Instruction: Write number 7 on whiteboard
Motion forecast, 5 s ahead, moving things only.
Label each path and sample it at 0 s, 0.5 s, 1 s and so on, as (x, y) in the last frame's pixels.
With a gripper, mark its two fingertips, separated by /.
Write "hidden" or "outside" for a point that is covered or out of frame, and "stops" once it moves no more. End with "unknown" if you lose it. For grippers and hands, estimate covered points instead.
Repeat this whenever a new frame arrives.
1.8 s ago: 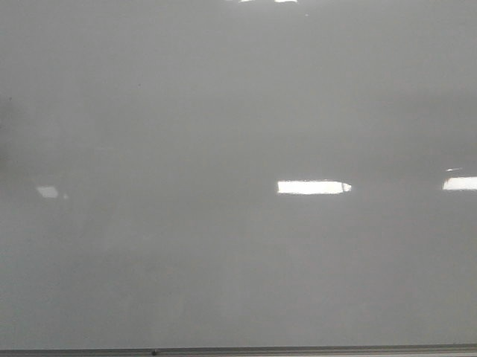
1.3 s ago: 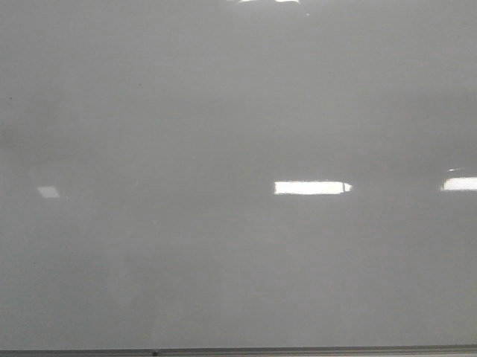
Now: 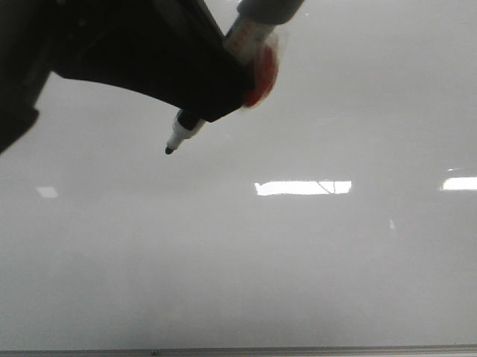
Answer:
black-tipped whiteboard marker with red attachment: (226, 70) (228, 67) (227, 68) (297, 58) (348, 36) (324, 35) (247, 39) (197, 41) (243, 41) (293, 50) (249, 60)
left gripper: (225, 110)/(241, 80) (227, 106)/(244, 76) (227, 109)/(244, 78) (232, 79)/(258, 39) outside outside outside outside outside outside outside
right gripper: outside (282, 51)/(237, 12) (287, 43)/(247, 9) (348, 39)/(317, 11) (396, 19)/(377, 3) (372, 16)/(356, 3) (278, 25)/(265, 12) (215, 30)/(205, 17) (265, 29)/(254, 15) (317, 39)/(306, 25) (275, 39)/(257, 21)

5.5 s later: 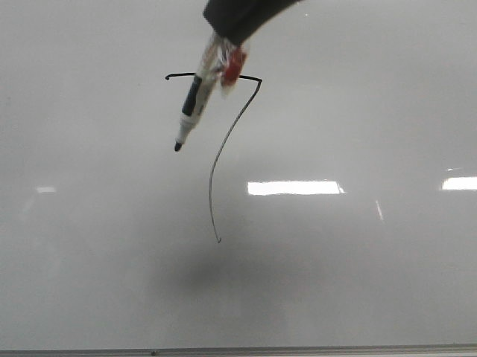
black-tipped whiteboard marker with red attachment: (207, 70) (93, 67) (1, 58) hidden hidden hidden hidden hidden hidden hidden hidden
right gripper: (234, 39)/(210, 16) (114, 49)/(94, 33) (20, 50)/(1, 40) (27, 24)/(4, 15) outside outside outside outside outside outside outside

